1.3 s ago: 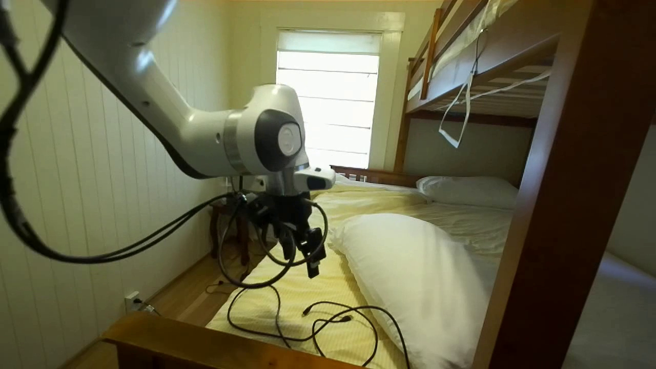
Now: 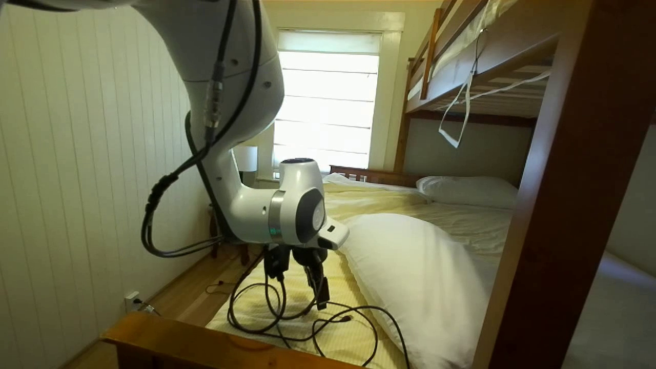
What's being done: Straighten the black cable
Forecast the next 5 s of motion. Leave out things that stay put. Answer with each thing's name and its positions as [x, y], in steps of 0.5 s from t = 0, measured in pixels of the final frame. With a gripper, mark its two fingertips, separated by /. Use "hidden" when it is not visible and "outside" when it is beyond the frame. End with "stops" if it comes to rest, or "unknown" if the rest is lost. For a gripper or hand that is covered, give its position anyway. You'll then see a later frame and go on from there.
black cable: [318, 326] [318, 326] [319, 325] [322, 315] [341, 285] [348, 277] [372, 235] [392, 187] [386, 173] [379, 159] [355, 176]
gripper: [321, 307]/[312, 285] [324, 307]/[319, 295] [322, 304]/[321, 303] [333, 263]/[332, 262] [356, 174]/[355, 172] [356, 161]/[355, 160] [363, 124]/[362, 123] [359, 38]/[357, 37] outside outside [372, 32]/[370, 31]

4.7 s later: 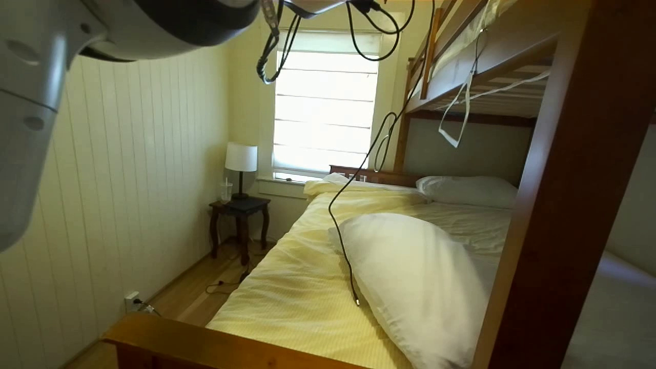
black cable: [377, 155] [344, 187] [339, 221] [334, 234] [327, 244] [316, 263] [313, 274] [272, 305] [253, 328] [272, 333] [293, 333]
gripper: outside [360, 57]/[359, 56] [350, 130]/[349, 128] [338, 172]/[337, 171] [315, 193]/[314, 192] [294, 210]/[294, 209] [295, 224]/[295, 223] [229, 295]/[231, 294] outside outside outside

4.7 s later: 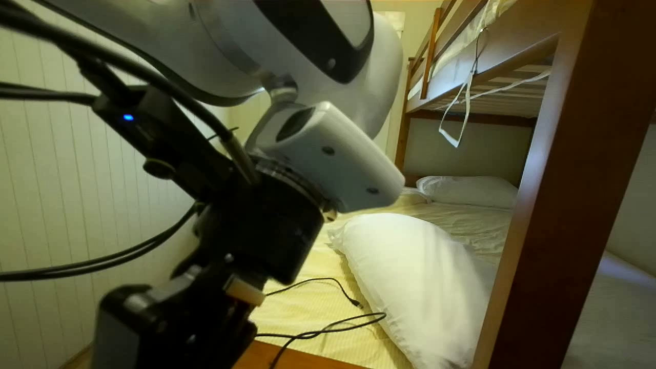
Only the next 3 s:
black cable: [282, 333] [298, 333] [304, 337] stops
gripper: outside outside outside [317, 293]/[339, 270] [253, 214]/[282, 206] [266, 178]/[287, 175] [266, 177]/[287, 174]

